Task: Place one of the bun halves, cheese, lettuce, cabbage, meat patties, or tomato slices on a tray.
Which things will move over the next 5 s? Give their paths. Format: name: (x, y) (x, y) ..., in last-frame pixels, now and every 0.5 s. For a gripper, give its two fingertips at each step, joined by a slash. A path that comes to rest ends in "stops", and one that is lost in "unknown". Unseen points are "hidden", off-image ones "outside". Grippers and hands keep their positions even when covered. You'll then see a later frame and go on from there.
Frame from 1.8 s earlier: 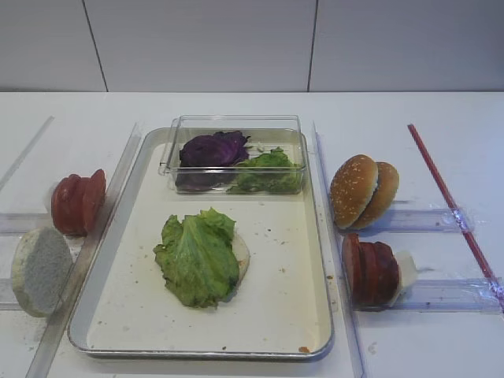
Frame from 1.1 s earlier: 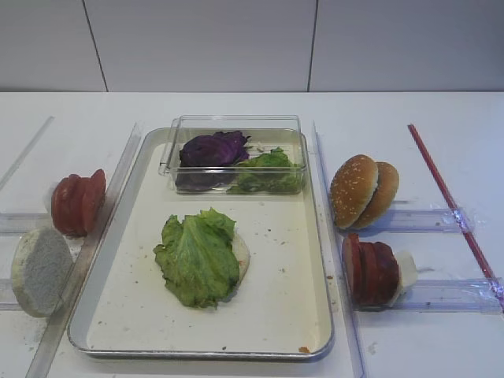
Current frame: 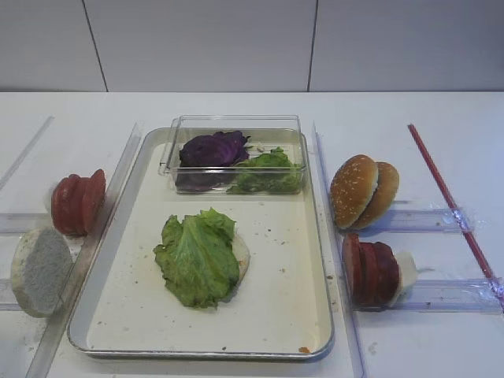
red tomato slice: (93, 201) (93, 201) (93, 201) (93, 201) (93, 201) (93, 201) (93, 201) (94, 201) (94, 202) (89, 202) (85, 165)
robot's left gripper: outside outside outside (14, 100)/(58, 108) (55, 152)/(93, 160) (62, 161)/(98, 163) (77, 159)/(108, 161) (91, 186)/(120, 188) (91, 194)/(113, 197) (94, 196)/(100, 197) (91, 162)/(94, 162)

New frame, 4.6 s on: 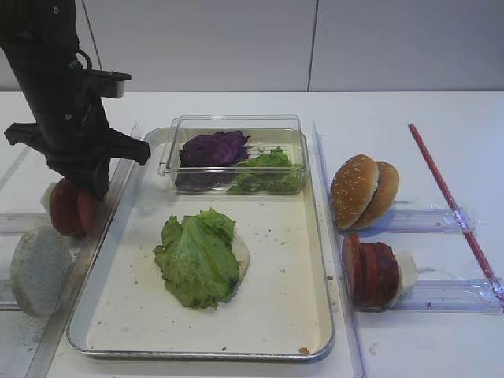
red tomato slice: (88, 202) (84, 150) (113, 143) (168, 173) (186, 200) (197, 221) (208, 239) (211, 243) (213, 240) stops
robot's left gripper: (95, 195)/(99, 196) (86, 139)/(90, 139) (118, 127)/(121, 127) (173, 165)/(175, 163) (187, 188)/(189, 186) (210, 218)/(211, 216) (211, 228)/(212, 226) (210, 238)/(217, 228) (216, 213)/(230, 192) (216, 201)/(231, 181) (206, 195)/(222, 178)

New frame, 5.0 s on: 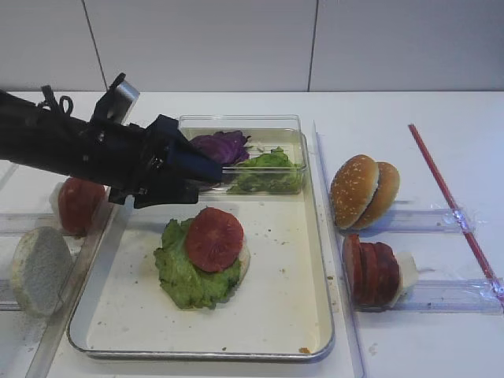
robot's left gripper: (204, 194)/(220, 177) (173, 142)/(194, 132) (116, 119)/(142, 115) (30, 129)/(64, 133) (11, 108)/(48, 111) outside outside outside outside stops

